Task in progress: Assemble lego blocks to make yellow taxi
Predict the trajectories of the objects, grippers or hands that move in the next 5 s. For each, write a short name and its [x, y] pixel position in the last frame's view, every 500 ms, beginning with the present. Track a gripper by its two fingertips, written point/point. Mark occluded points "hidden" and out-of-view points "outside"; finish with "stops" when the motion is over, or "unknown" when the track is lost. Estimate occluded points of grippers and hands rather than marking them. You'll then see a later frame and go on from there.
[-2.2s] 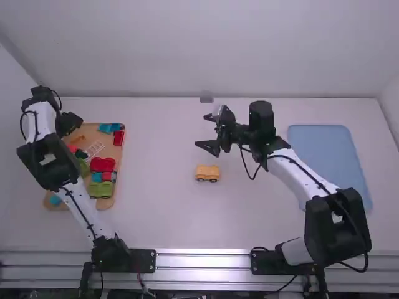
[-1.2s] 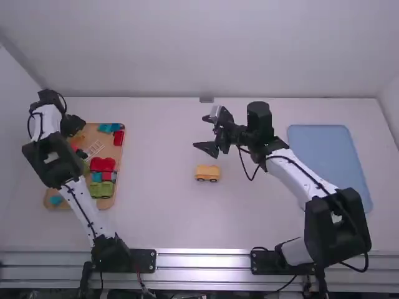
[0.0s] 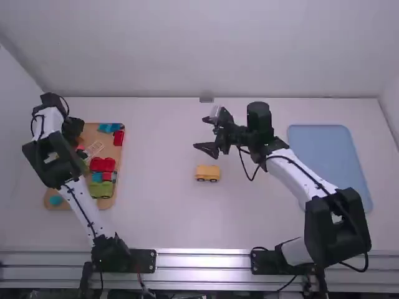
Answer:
yellow lego roof block: [76, 140] [76, 140] [76, 140] [76, 140] [76, 140] hidden hidden hidden [130, 116] [180, 135] [190, 132]
robot's left gripper: [76, 144]/[80, 131] [79, 142]/[81, 130] [78, 143]/[80, 133] [79, 143]/[81, 134] [80, 142]/[82, 136] [81, 141]/[82, 137] [72, 136]/[73, 132] [65, 123]/[68, 119] [135, 122]/[140, 122] [180, 139]/[184, 142] [187, 136]/[192, 138]
robot's right gripper: [194, 144]/[203, 120] [195, 144]/[203, 120] [195, 144]/[203, 120] [195, 145]/[203, 121] [195, 145]/[203, 121] [195, 145]/[203, 121] [193, 146]/[200, 121] [191, 138]/[201, 116] [197, 125]/[211, 108] [196, 133]/[204, 120] [189, 138]/[193, 126]

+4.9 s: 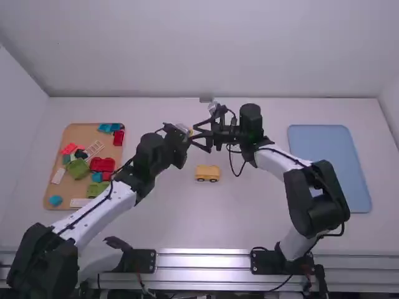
yellow lego roof block: [189, 133] [192, 129] [193, 128] [205, 125] [227, 138] hidden hidden [237, 176] stops
robot's left gripper: [186, 137]/[191, 140] [191, 133]/[195, 136] [193, 132]/[197, 135] [185, 129]/[207, 139] [167, 130]/[192, 135] [163, 126]/[186, 140] [151, 123]/[170, 139] [153, 124]/[172, 141] [153, 125]/[172, 142] [149, 127]/[169, 142] [163, 130]/[175, 156]
robot's right gripper: [189, 139]/[194, 127] [187, 134]/[192, 125] [188, 128]/[191, 124] [191, 121]/[195, 118] [229, 126]/[236, 124] [234, 160]/[238, 153] [235, 176]/[236, 171] [234, 176]/[234, 170] [234, 183]/[235, 166] [227, 167]/[228, 144] [235, 162]/[238, 138]

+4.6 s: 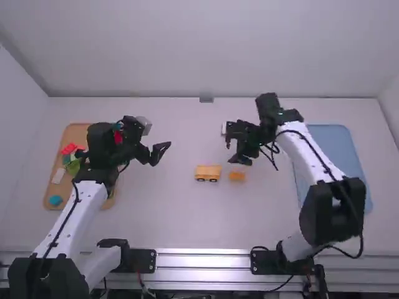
yellow lego roof block: [237, 176] [237, 176] [237, 176] [237, 176] [237, 176] [236, 178] [230, 164] [219, 164] [211, 169] stops
robot's left gripper: [150, 127]/[170, 143] [165, 129]/[176, 156] [179, 134]/[183, 160] [189, 136]/[191, 163] [193, 138]/[196, 164] [197, 150]/[198, 175] [205, 161]/[207, 184] [206, 162]/[208, 180] [206, 166]/[207, 178] stops
robot's right gripper: [229, 160]/[231, 135] [234, 163]/[237, 138] [238, 175]/[242, 151] [237, 186]/[241, 165] [237, 182]/[239, 171] [238, 181]/[238, 174] [231, 170]/[231, 163] [221, 167]/[220, 160] [212, 172]/[212, 165] [211, 173]/[211, 167] [209, 174]/[209, 168]

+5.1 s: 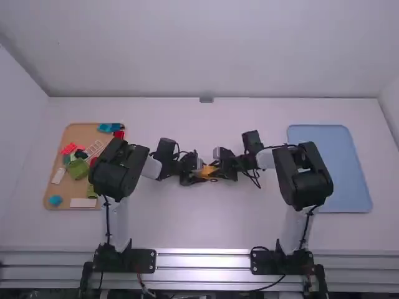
yellow lego roof block: [210, 169] [210, 168] [209, 167] [209, 167] [210, 168] [209, 168] [208, 168] [206, 165] hidden hidden [325, 154]
yellow lego car base with wheels: [208, 173] [207, 173] [207, 172] [207, 172] [208, 172] [208, 173] [207, 173] [206, 169] hidden hidden [322, 157]
robot's left gripper: [207, 166]/[207, 179] [206, 166]/[207, 179] [206, 165]/[206, 178] [206, 166]/[207, 178] [206, 165]/[207, 178] [203, 162]/[206, 183] [177, 140]/[188, 163] [152, 140]/[171, 162] [144, 135]/[165, 156] [141, 131]/[163, 149] [140, 129]/[162, 148]
robot's right gripper: [209, 174]/[209, 167] [211, 173]/[212, 166] [207, 172]/[208, 165] [205, 176]/[206, 166] [211, 169]/[211, 157] [222, 175]/[224, 152] [208, 182]/[212, 160] [199, 177]/[201, 161] [220, 172]/[224, 161] [300, 137]/[315, 131] [321, 153]/[335, 155]

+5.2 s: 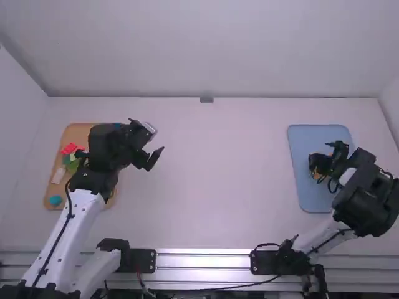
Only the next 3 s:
robot's left gripper: [140, 129]/[162, 148] [130, 123]/[157, 135] [120, 127]/[152, 134] [102, 127]/[136, 131] [94, 138]/[117, 138] [112, 160]/[121, 161] [127, 170]/[129, 171]
robot's right gripper: [311, 156]/[333, 160] [313, 144]/[341, 147] [264, 133]/[294, 118] [250, 139]/[276, 120] [284, 141]/[307, 137] [286, 163]/[295, 163] [286, 170]/[288, 171]

